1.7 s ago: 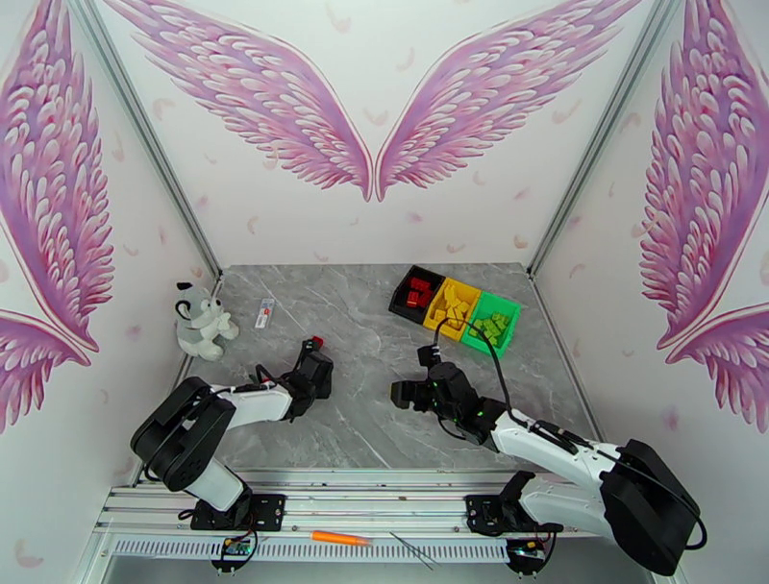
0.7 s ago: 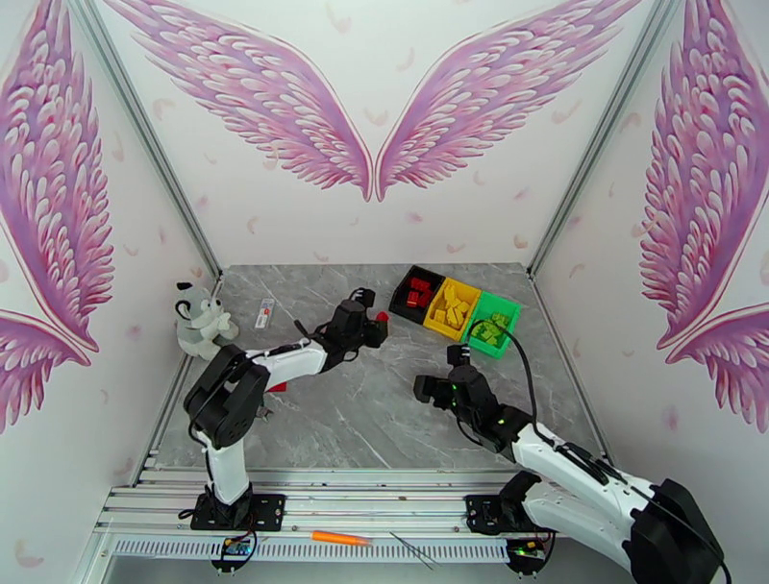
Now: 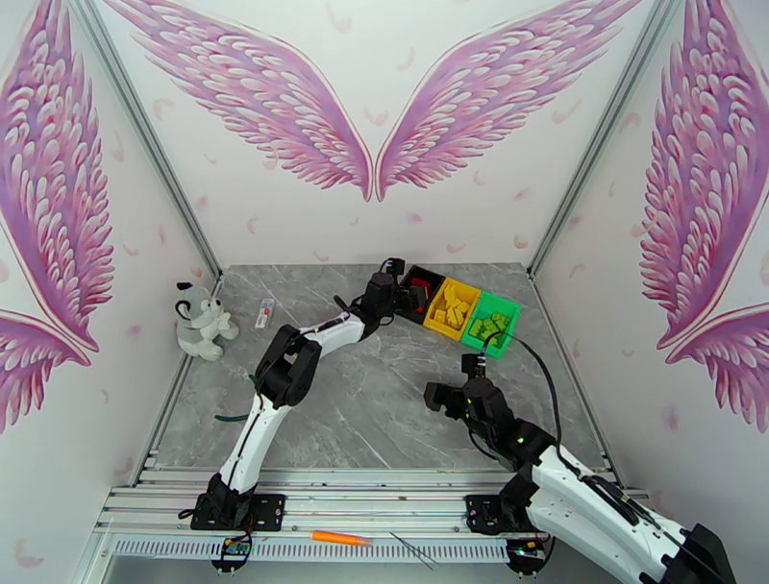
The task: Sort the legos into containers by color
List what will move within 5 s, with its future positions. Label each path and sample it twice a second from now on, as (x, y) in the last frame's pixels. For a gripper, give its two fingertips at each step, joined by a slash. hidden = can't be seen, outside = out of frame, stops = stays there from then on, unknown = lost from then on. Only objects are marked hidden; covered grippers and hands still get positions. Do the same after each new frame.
red lego brick: hidden hidden hidden hidden hidden hidden hidden (397, 304) (415, 288) (412, 295) (411, 297)
left gripper: (407, 291)/(422, 297) (380, 299)/(409, 305) (325, 328)/(359, 335) (299, 342)/(332, 348) (301, 344)/(325, 350) (313, 344)/(330, 350) (339, 335)/(353, 342) (388, 302)/(402, 309) (400, 285)/(419, 291) (373, 302)/(403, 308) (332, 329)/(363, 332)
right gripper: (428, 392)/(478, 395) (417, 396)/(465, 393) (387, 398)/(434, 388) (373, 399)/(420, 386) (373, 398)/(420, 385) (383, 393)/(431, 385) (407, 387)/(456, 387) (429, 388)/(481, 395) (434, 393)/(487, 401) (422, 396)/(473, 395) (410, 397)/(460, 393)

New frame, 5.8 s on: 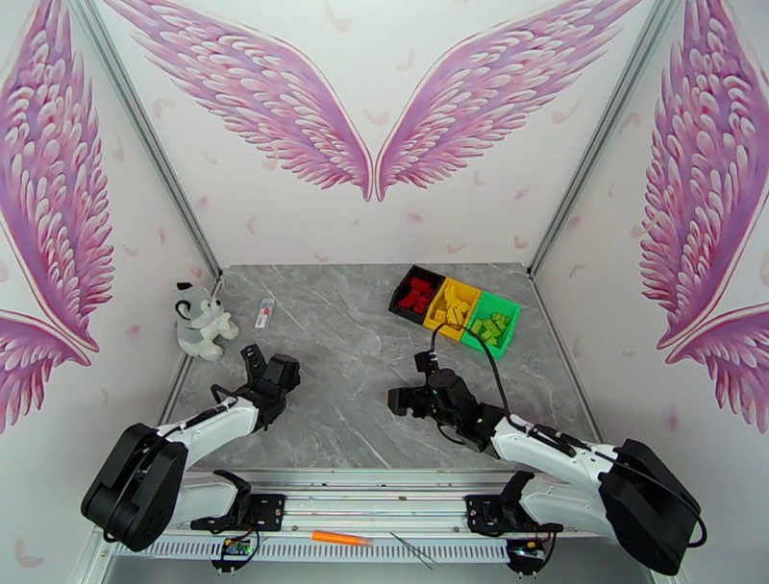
red lego brick: hidden hidden hidden hidden hidden (361, 328) (409, 286) (419, 286) stops
left gripper: (261, 377)/(290, 374) (270, 384)/(293, 380) (280, 382)/(298, 379) (290, 374)/(305, 374) (298, 361)/(312, 362) (343, 335)/(356, 340) (399, 285)/(413, 291) (384, 295)/(411, 302) (331, 312)/(367, 314) (269, 332)/(311, 326) (207, 351)/(256, 339)
right gripper: (390, 399)/(440, 391) (390, 399)/(440, 391) (390, 399)/(440, 391) (392, 398)/(441, 390) (395, 395)/(444, 388) (416, 383)/(465, 384) (429, 383)/(477, 391) (434, 383)/(482, 393) (446, 374)/(495, 383) (459, 362)/(510, 371) (472, 351)/(525, 359)

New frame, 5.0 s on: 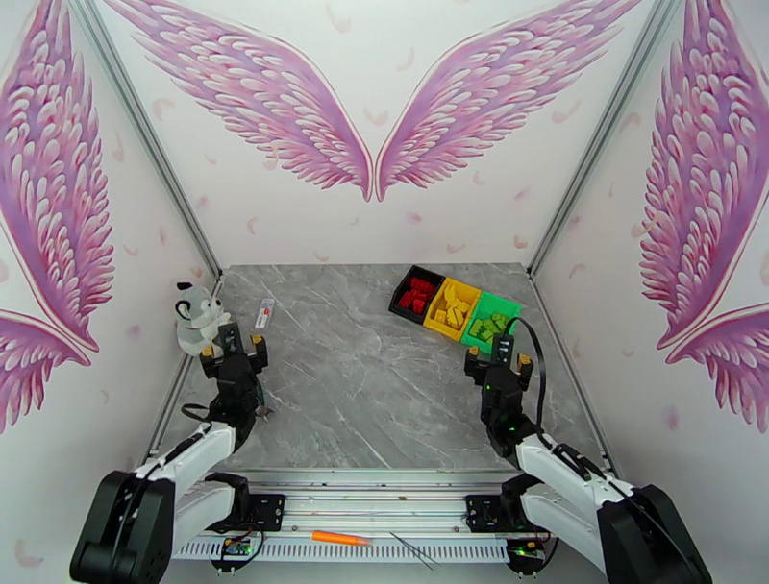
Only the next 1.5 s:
left gripper: (207, 351)/(256, 339) (223, 349)/(269, 342) stops
right gripper: (472, 351)/(525, 359) (466, 343)/(515, 348) (460, 336)/(509, 340) (459, 338)/(507, 341)

